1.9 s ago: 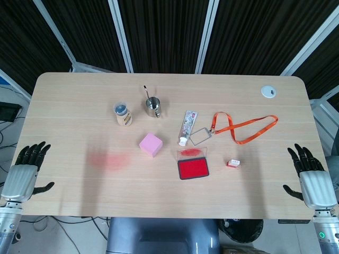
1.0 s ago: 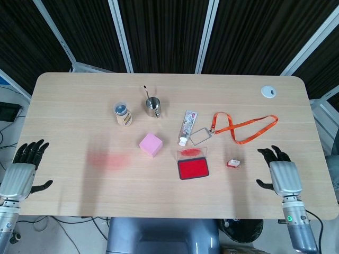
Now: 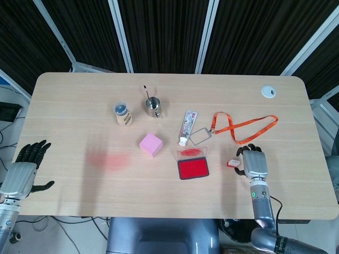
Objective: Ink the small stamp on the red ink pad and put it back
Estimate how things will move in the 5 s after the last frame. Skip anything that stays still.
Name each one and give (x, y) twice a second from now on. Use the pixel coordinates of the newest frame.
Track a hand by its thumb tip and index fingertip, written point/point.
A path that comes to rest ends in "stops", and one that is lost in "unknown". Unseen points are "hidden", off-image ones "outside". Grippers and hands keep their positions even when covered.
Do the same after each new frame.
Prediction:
small white and red stamp: (233, 164) (233, 164) (233, 164) (233, 164) (233, 164) (233, 162) (228, 164) (217, 171) (203, 174) (197, 171) (194, 170)
right robot hand: (235, 168)/(237, 155) (232, 166)/(233, 156) (231, 165)/(233, 158) (231, 164)/(232, 159) (230, 164)/(231, 159) (229, 164)/(230, 158) (225, 167)/(225, 161) (215, 174)/(214, 168) (201, 177)/(200, 170) (195, 174)/(193, 168) (192, 173)/(190, 167)

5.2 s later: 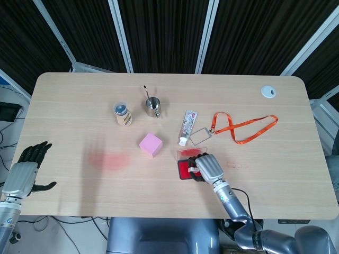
small white and red stamp: (193, 170) (193, 170) (193, 170) (194, 170) (194, 170) (197, 168) (210, 164) (231, 163) (233, 166) (230, 167) (229, 167)
right robot hand: (191, 173)/(190, 167) (191, 173)/(190, 167) (191, 173)/(190, 167) (192, 172)/(191, 166) (192, 172)/(191, 167) (195, 171)/(194, 165) (207, 166)/(207, 161) (229, 166)/(229, 160) (230, 168)/(231, 163) (227, 169)/(228, 163) (227, 169)/(227, 163)

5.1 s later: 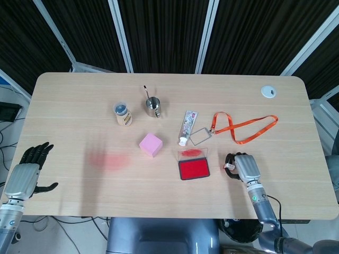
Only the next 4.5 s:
right robot hand: (227, 169)/(227, 164) (227, 169)/(228, 163) (227, 169)/(228, 163) (228, 169)/(229, 163) (229, 169)/(229, 164) (229, 169)/(228, 163) (229, 168)/(227, 159) (230, 169)/(226, 154) (230, 174)/(229, 146) (235, 174)/(233, 141)

